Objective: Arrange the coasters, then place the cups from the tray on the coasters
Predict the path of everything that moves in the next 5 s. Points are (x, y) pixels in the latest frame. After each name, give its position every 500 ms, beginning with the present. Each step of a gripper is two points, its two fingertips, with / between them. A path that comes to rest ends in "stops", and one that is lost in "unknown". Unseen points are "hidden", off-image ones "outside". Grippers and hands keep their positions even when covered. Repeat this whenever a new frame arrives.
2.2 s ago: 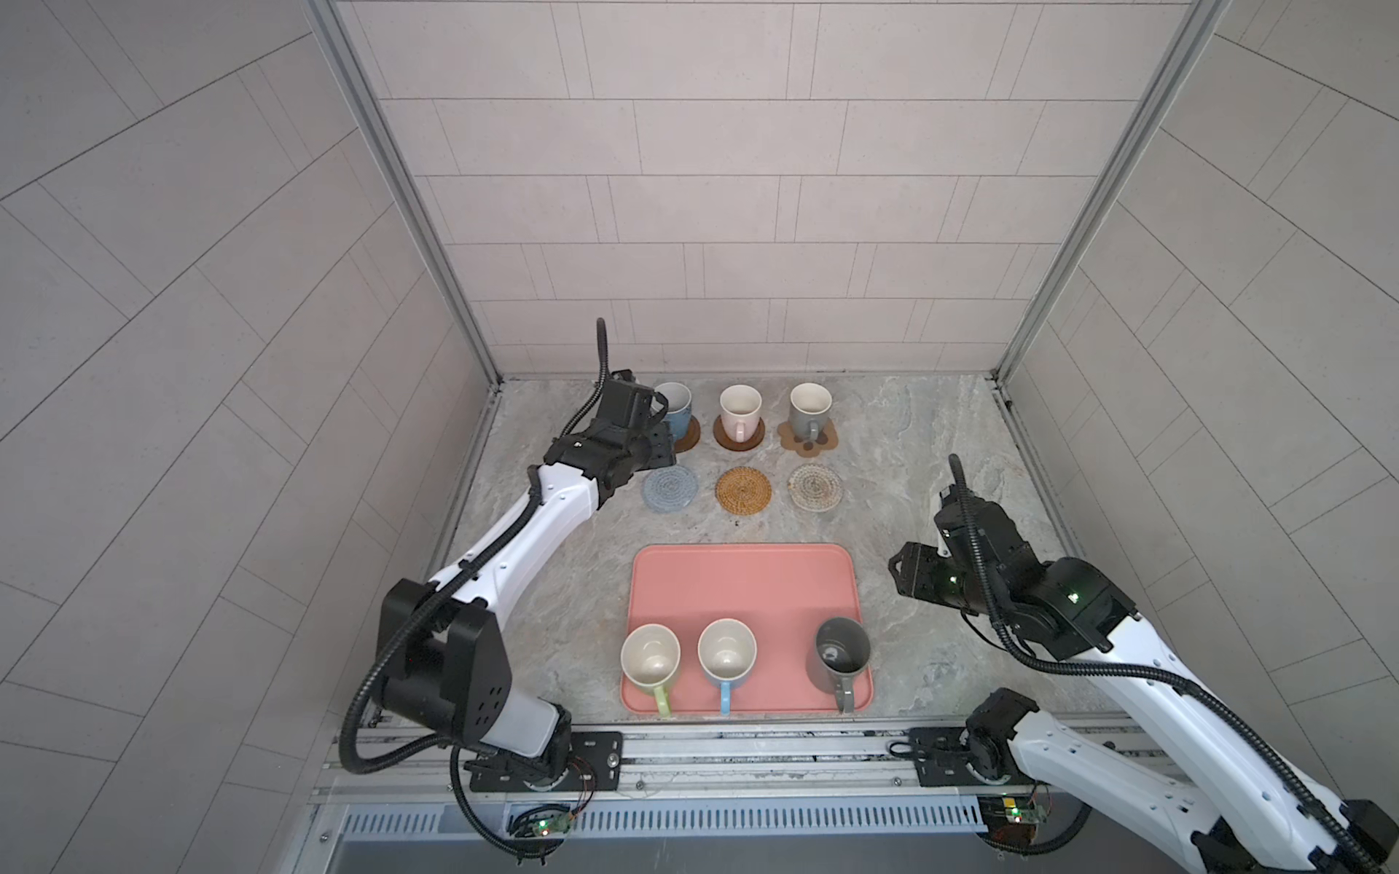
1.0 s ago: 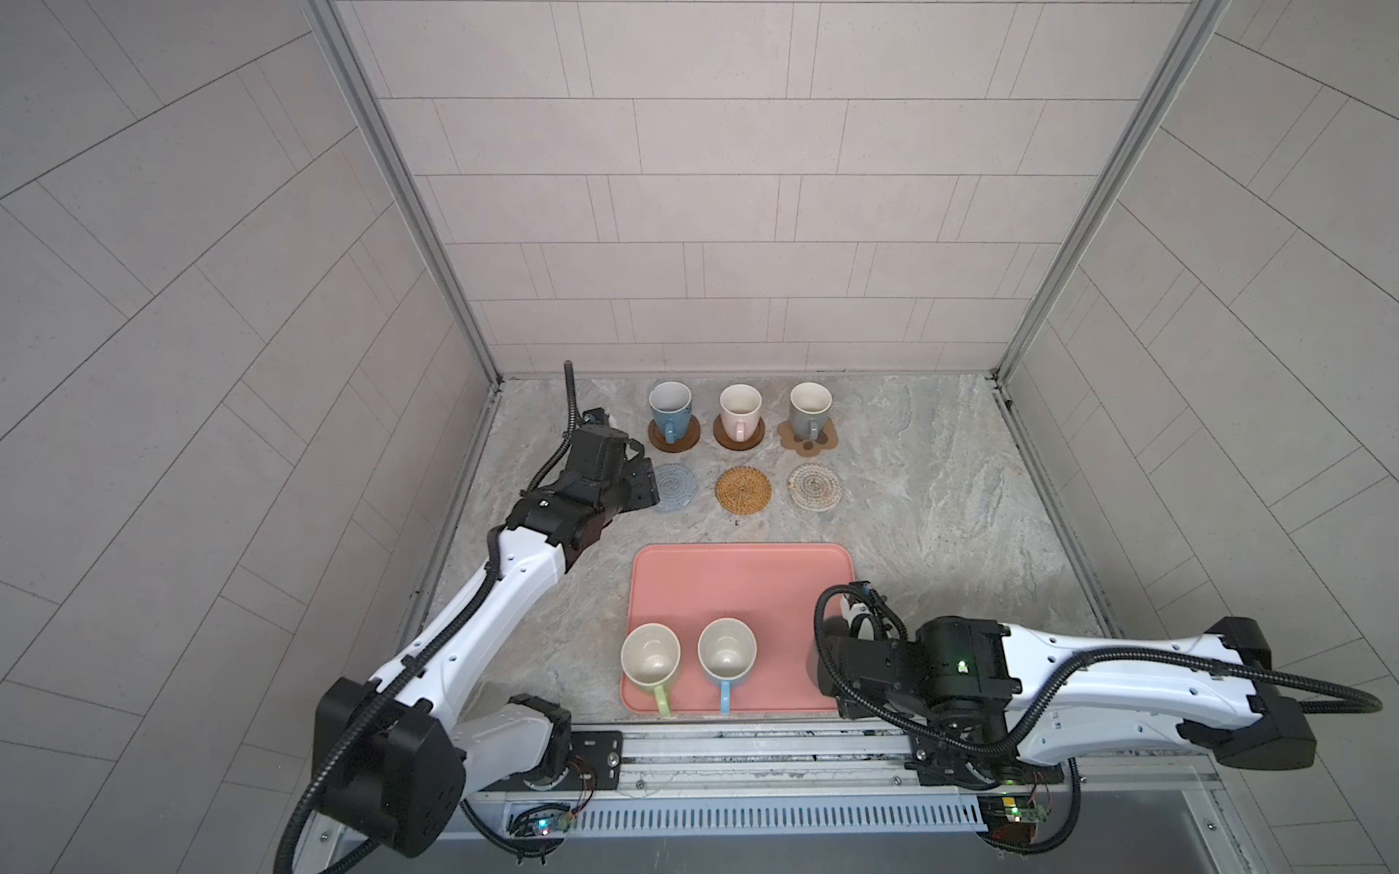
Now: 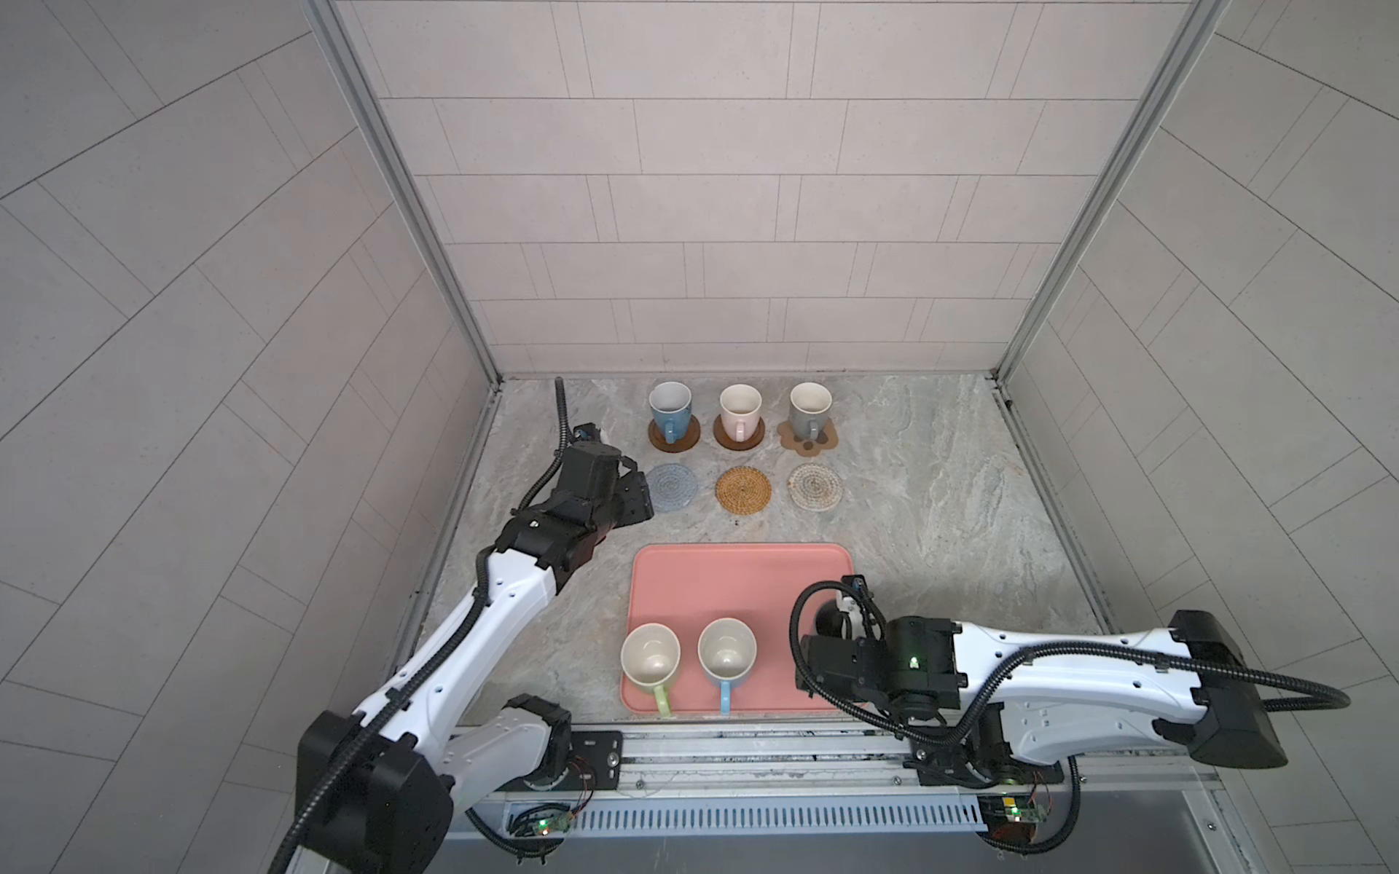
dark grey mug: (842, 634) (840, 615) (839, 607) (839, 601) (837, 586) (835, 570) (834, 541) (831, 506) (828, 472) (823, 465) (818, 465)
left gripper: (638, 507)/(651, 513) (638, 511)/(651, 517) (638, 512)/(651, 519) (638, 513)/(651, 520) (637, 516)/(650, 522) (636, 519)/(649, 525) (636, 522)/(649, 529) (635, 525)/(648, 533) (634, 529)/(647, 538) stops
right gripper: (837, 671)/(848, 671) (835, 653)/(846, 653) (835, 644)/(846, 644) (835, 638)/(846, 638) (834, 622)/(845, 622) (833, 605)/(844, 605) (831, 575)/(842, 575) (827, 539)/(838, 539) (824, 503)/(835, 503) (819, 493)/(830, 493) (813, 489)/(824, 489)

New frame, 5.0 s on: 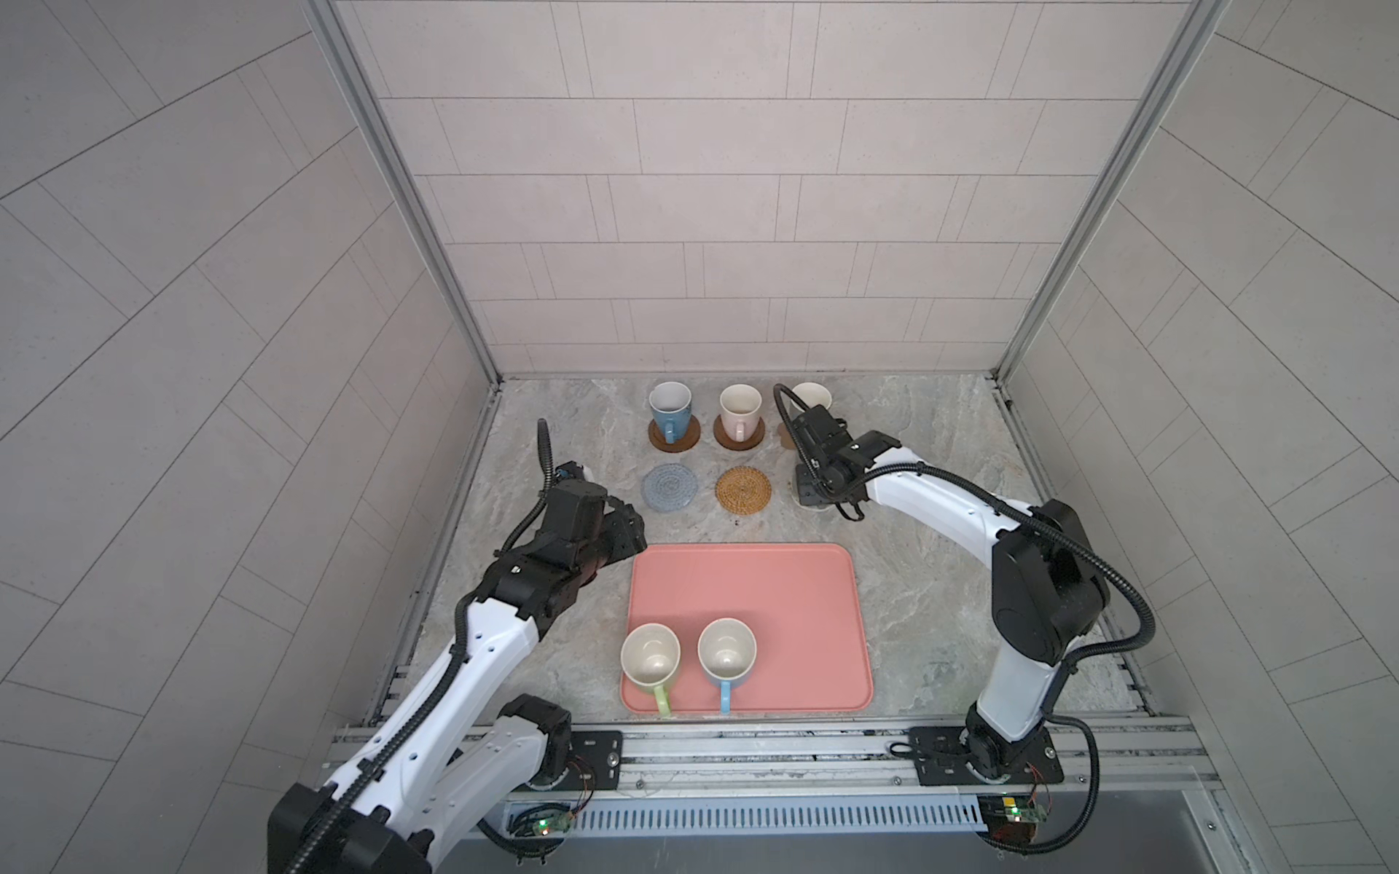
left gripper: (632, 538)/(645, 546) (632, 540)/(645, 548) (632, 540)/(645, 548) (630, 541)/(644, 550) (630, 542)/(643, 551) (630, 543)/(643, 552) (630, 544)/(643, 553) (630, 544)/(643, 553) (637, 545)/(651, 552) (667, 557)/(682, 562) (695, 630)/(718, 631)
right gripper: (813, 489)/(824, 489) (815, 492)/(826, 492) (814, 493)/(825, 493) (813, 494)/(824, 494) (812, 494)/(825, 494) (810, 494)/(828, 494) (810, 491)/(830, 491) (815, 493)/(835, 492) (847, 496)/(861, 487) (890, 500)/(898, 483) (883, 506)/(892, 488)

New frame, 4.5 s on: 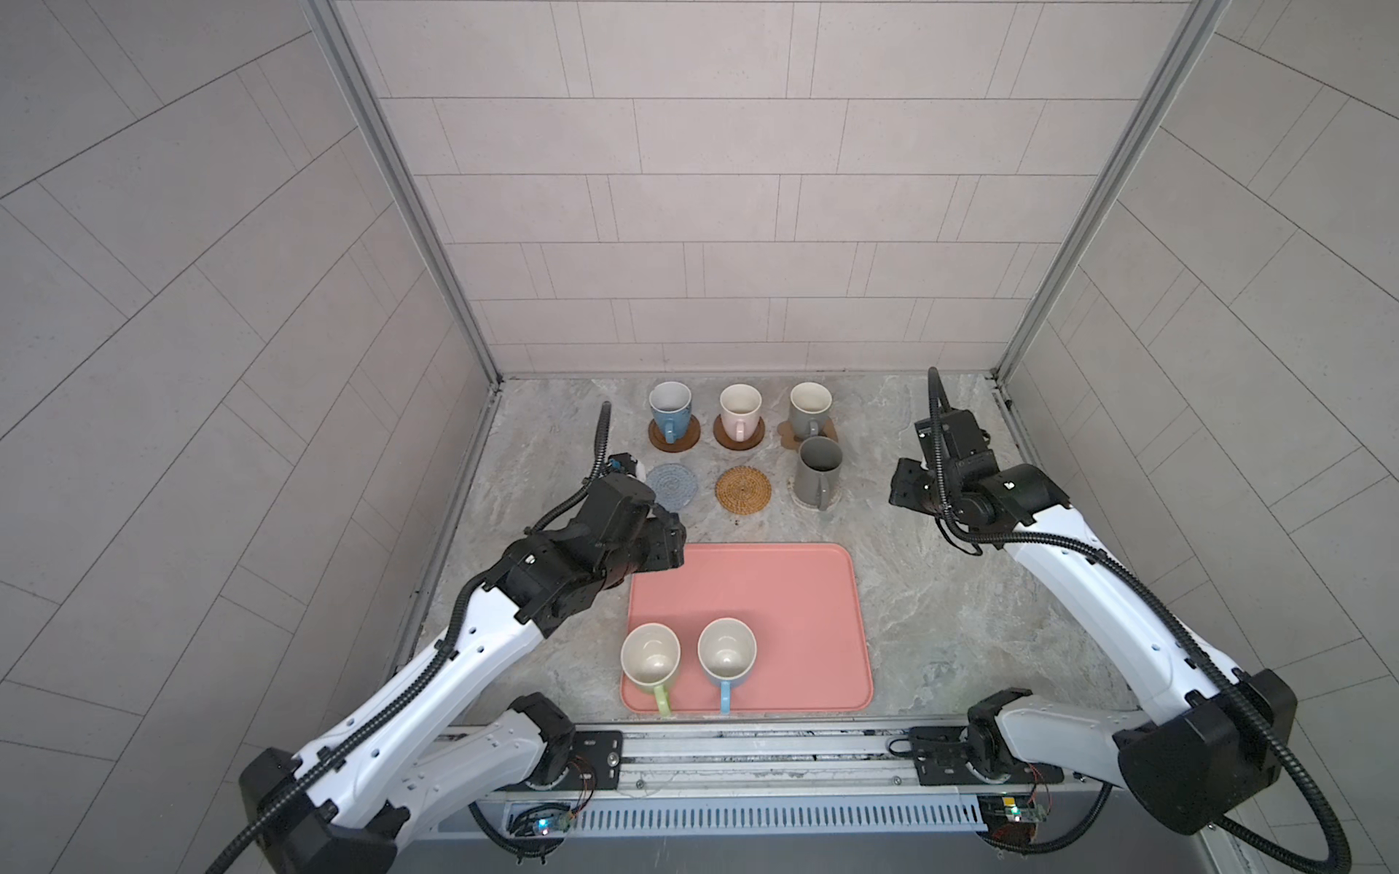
light blue mug with white inside: (726, 658) (726, 658) (726, 658) hidden hidden hidden hidden hidden hidden hidden (739, 612)
left gripper: (667, 557)/(682, 562) (695, 630)/(718, 631) (713, 680)/(740, 680) (716, 692)/(740, 692) (719, 693)/(738, 693) (723, 689)/(735, 689) (727, 672)/(738, 672) (731, 662)/(742, 662) (732, 659)/(743, 659) stops

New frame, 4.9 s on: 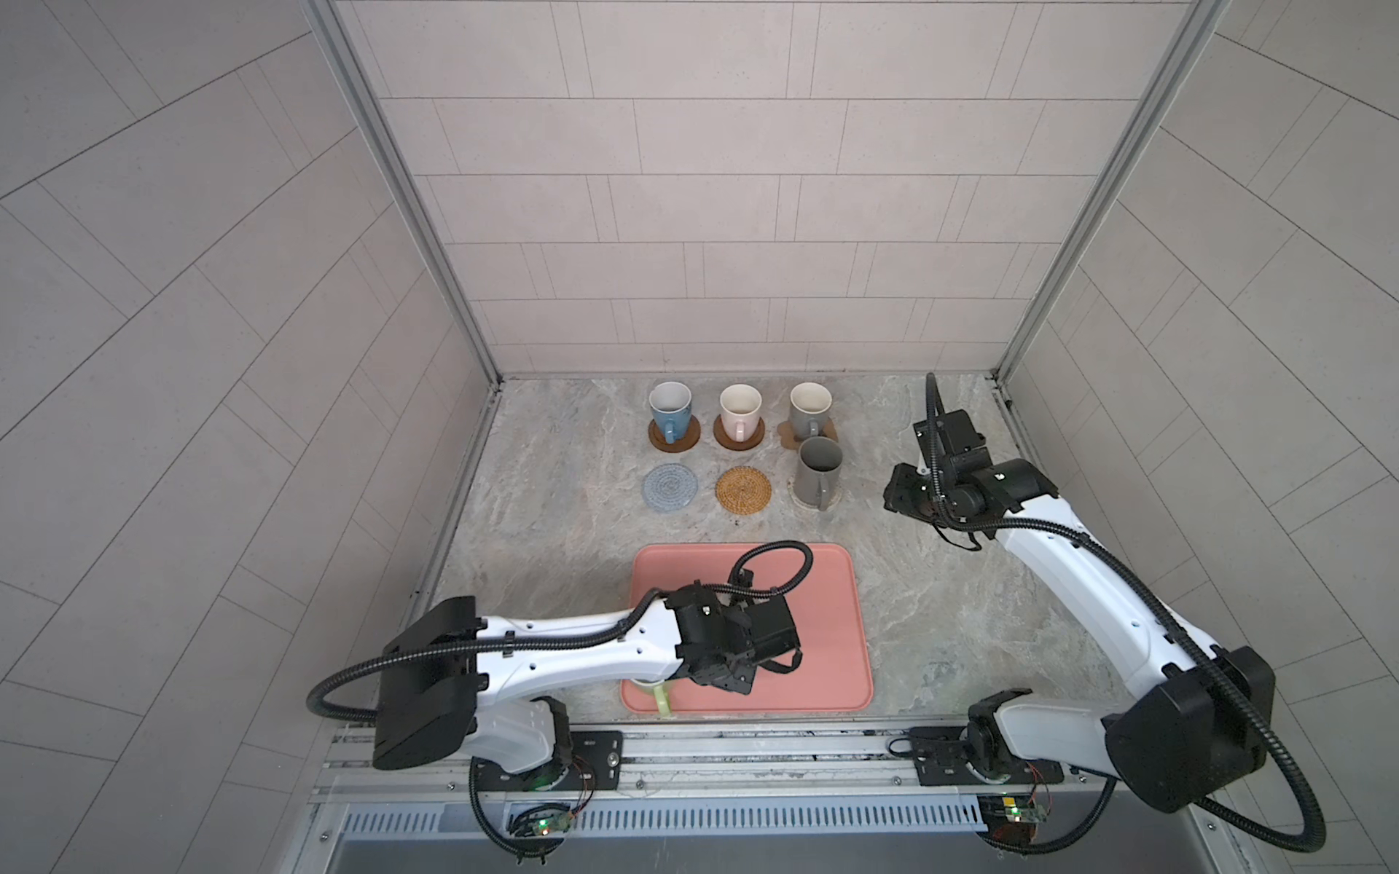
light blue mug with white inside: (739, 614) (740, 606) (742, 599) (743, 579) (743, 540) (737, 496) (737, 476) stops
left gripper: (732, 651)/(743, 651) (734, 644)/(745, 644) (736, 636)/(747, 636) (737, 615)/(748, 615) (739, 575)/(750, 575) (734, 527)/(745, 527) (734, 503)/(745, 503) stops

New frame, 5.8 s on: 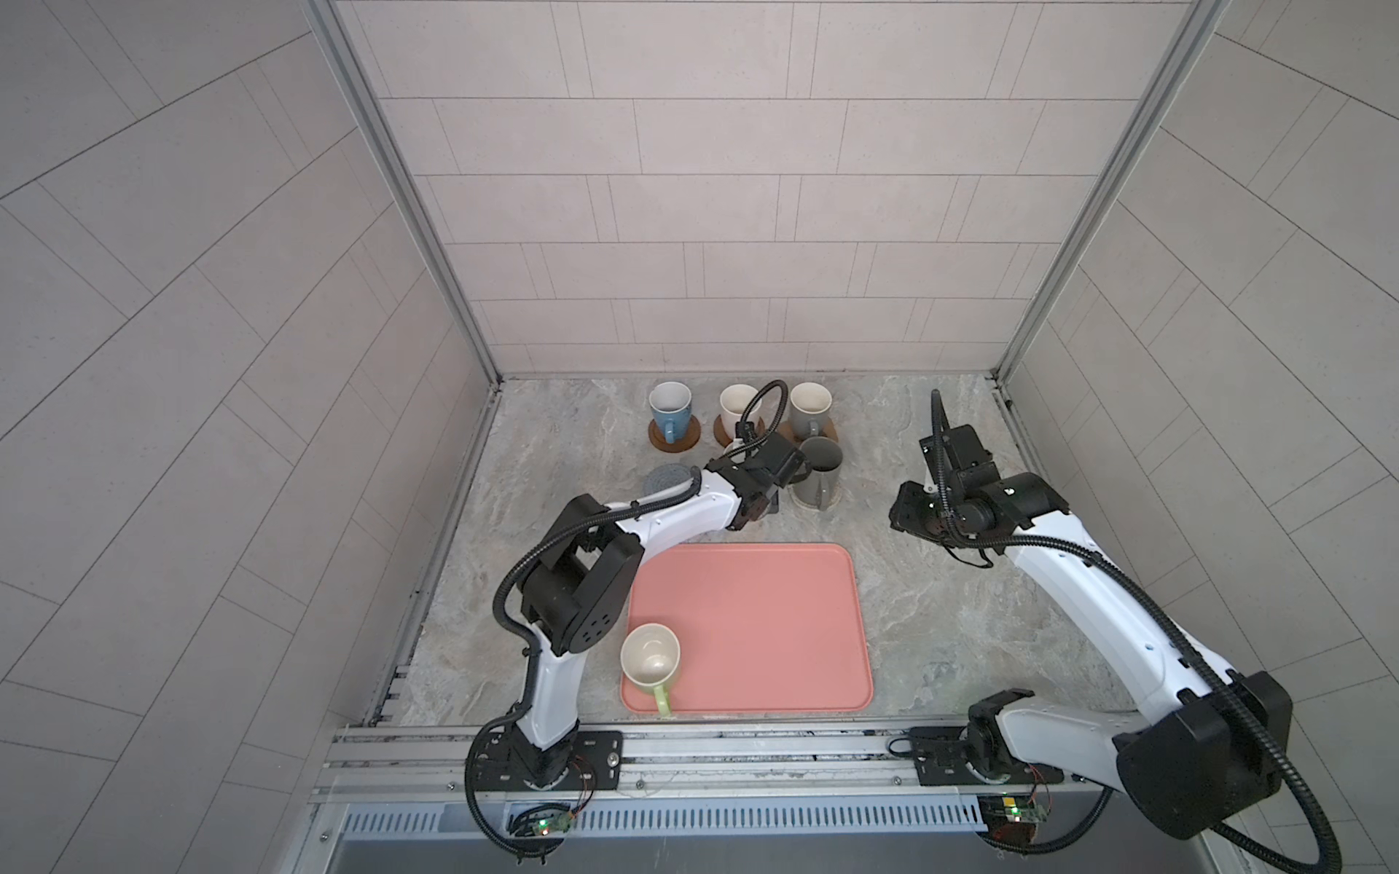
left gripper: (739, 496)/(756, 496) (737, 496)/(759, 496) (734, 494)/(759, 494) (731, 493)/(755, 495) (718, 500)/(742, 505) (680, 531)/(702, 538) (660, 551)/(682, 558) (642, 576)/(665, 583) (637, 614)/(661, 620) (643, 663)/(669, 664) (650, 685)/(674, 685)

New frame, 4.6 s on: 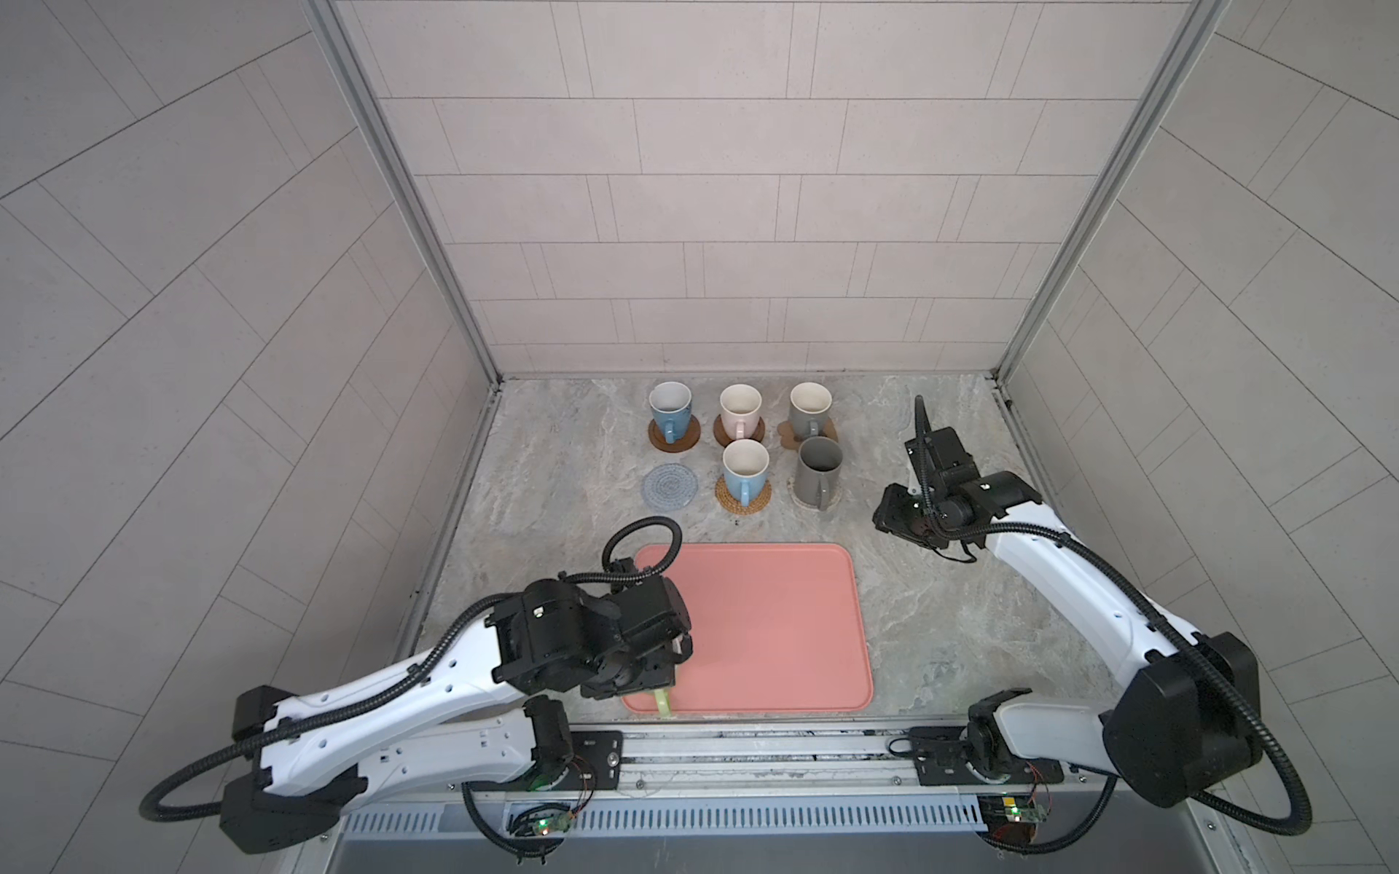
light green mug: (651, 662) hidden hidden hidden hidden hidden hidden hidden (658, 608) stops
left gripper: (645, 673)/(671, 673) (650, 686)/(674, 686) (652, 689)/(671, 689) (654, 693)/(669, 693) (655, 676)/(668, 676) (656, 662)/(667, 662) (658, 657)/(669, 657) (658, 652)/(669, 652) (658, 646)/(669, 646) stops

